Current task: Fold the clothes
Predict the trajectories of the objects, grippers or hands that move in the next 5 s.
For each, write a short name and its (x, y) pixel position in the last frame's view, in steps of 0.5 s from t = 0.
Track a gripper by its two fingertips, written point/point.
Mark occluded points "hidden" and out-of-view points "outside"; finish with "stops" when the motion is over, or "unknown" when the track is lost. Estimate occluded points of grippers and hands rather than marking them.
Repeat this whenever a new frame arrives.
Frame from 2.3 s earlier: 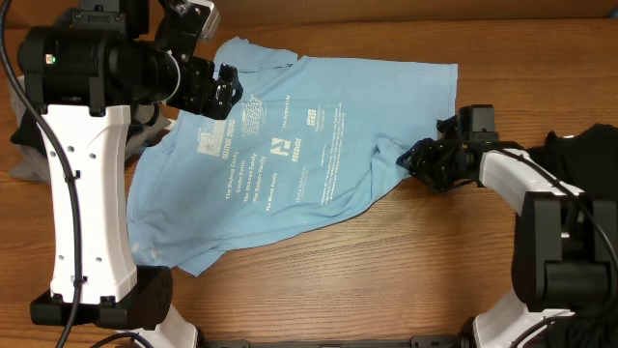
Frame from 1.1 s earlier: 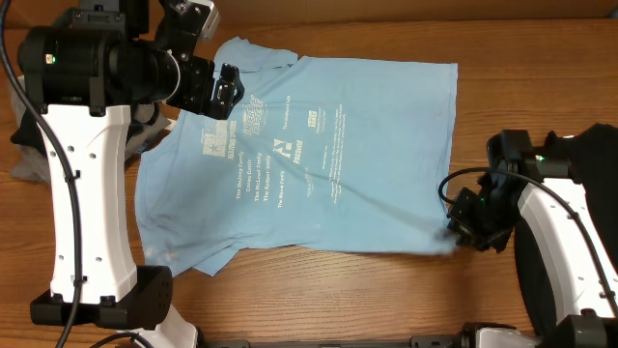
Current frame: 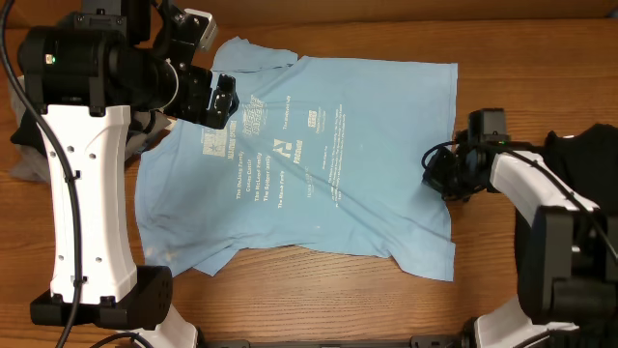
robot's left gripper: (178, 94)/(233, 108) (178, 94)/(233, 108) (178, 94)/(233, 108) (178, 94)/(233, 108) (179, 94)/(233, 108) (178, 94)/(233, 108) (178, 94)/(233, 108) (178, 94)/(233, 108) (162, 102)/(220, 112) (175, 198)/(224, 194) (176, 211)/(205, 200)
robot's right gripper: (425, 181)/(425, 181) (461, 195)/(461, 195) (425, 161)/(428, 162) (441, 152)/(441, 152) (440, 167)/(440, 167) (449, 168)/(449, 168) (436, 180)/(436, 180) (467, 196)/(467, 196) (450, 176)/(453, 178) (451, 155)/(460, 161) (453, 164)/(458, 168)

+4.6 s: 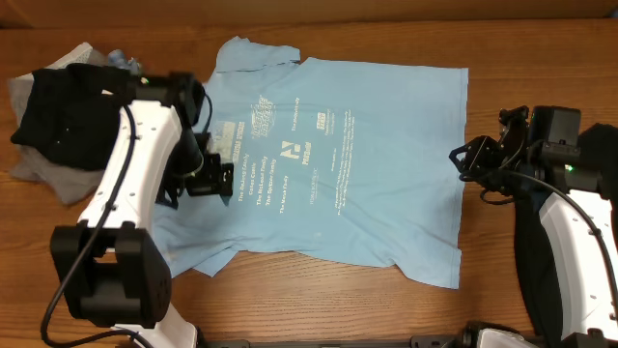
robot's left gripper: (178, 208)/(225, 203) (175, 215)/(205, 203) (176, 187)/(214, 173) (194, 152)/(235, 145) (202, 156)/(243, 151) (175, 163)/(222, 159) (152, 190)/(204, 179) (205, 202)/(224, 198) (210, 199)/(211, 198) (199, 172)/(200, 172) (188, 163)/(204, 158)
robot's right gripper: (450, 156)/(460, 162) (452, 158)/(455, 160) (439, 141)/(440, 143) (452, 122)/(452, 123) (469, 110)/(470, 111) (502, 49)/(514, 58) (489, 76)/(502, 85) (422, 117)/(438, 122) (422, 124)/(438, 130) (421, 130)/(437, 136) (426, 175)/(441, 183)

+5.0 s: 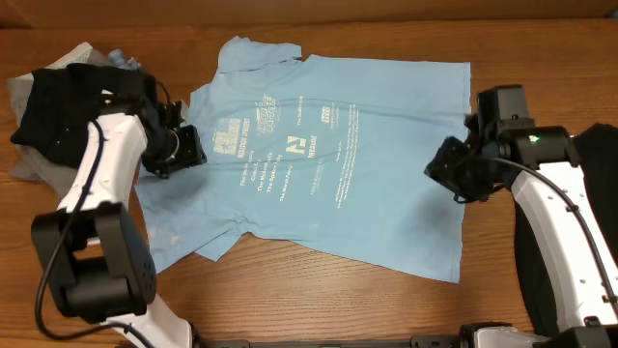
robot's left gripper: (188, 163)/(204, 158) (157, 178)/(185, 171) (156, 249)/(187, 232) (134, 266)/(160, 241) (150, 271)/(164, 257) (170, 258)/(170, 258) (159, 221)/(160, 221) (157, 220)/(159, 218) (158, 220)/(159, 218) (160, 223)/(160, 222) (152, 227)/(154, 225)
robot's right gripper: (426, 175)/(441, 183) (424, 209)/(440, 219) (423, 206)/(439, 216) (422, 204)/(440, 215) (422, 203)/(440, 214) (453, 197)/(468, 212) (445, 231)/(461, 248) (436, 269)/(449, 286) (441, 277)/(446, 284) (456, 251)/(456, 252) (476, 232)/(476, 232)

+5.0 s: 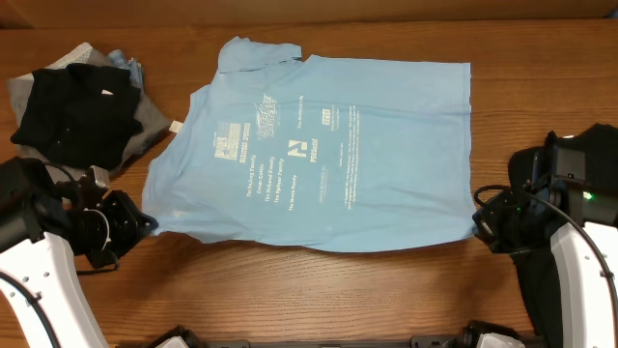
robot's left gripper: (153, 226)/(155, 225) (134, 233)/(140, 227) (180, 242)/(198, 232) (168, 268)/(199, 239) (156, 277)/(178, 249) (153, 281)/(175, 258) (174, 278)/(175, 278) (185, 241)/(185, 241) (155, 246)/(156, 245) (139, 221)/(139, 221) (162, 173)/(162, 173)
robot's right gripper: (475, 232)/(475, 233) (477, 222)/(477, 222) (475, 220)/(475, 220) (475, 220)/(475, 220) (475, 220)/(475, 220) (475, 219)/(475, 220) (476, 217)/(476, 218) (478, 228)/(478, 229) (483, 249)/(483, 249) (483, 223)/(483, 223) (472, 194)/(472, 194)

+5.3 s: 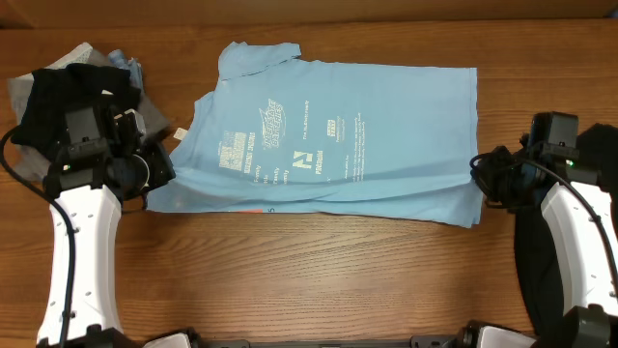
robot's left gripper: (163, 168)/(164, 168) (165, 165)/(165, 165) (154, 156)/(177, 143) (164, 185)/(188, 172) (172, 197)/(197, 184) (175, 194)/(198, 183) (200, 193)/(200, 193) (188, 194)/(197, 189) (190, 196)/(194, 194) (188, 202)/(197, 198) (177, 199)/(188, 194)
robot's right gripper: (474, 178)/(474, 178) (465, 154)/(465, 155) (461, 141)/(472, 153) (457, 151)/(470, 166) (455, 155)/(470, 170) (455, 157)/(469, 172) (454, 159)/(469, 175) stops

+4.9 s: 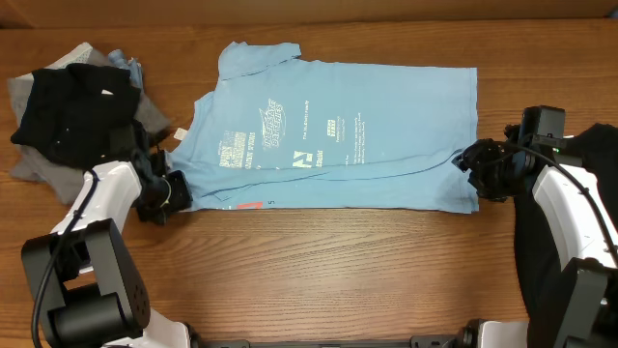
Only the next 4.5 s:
robot's left gripper: (178, 206)/(189, 201) (172, 183)/(186, 177) (172, 184)/(184, 178) (179, 181)/(182, 180) (185, 179)/(185, 179) (204, 139)/(206, 138) (198, 148)/(212, 144) (196, 175)/(214, 171) (215, 179)/(228, 177) (220, 188)/(228, 187)

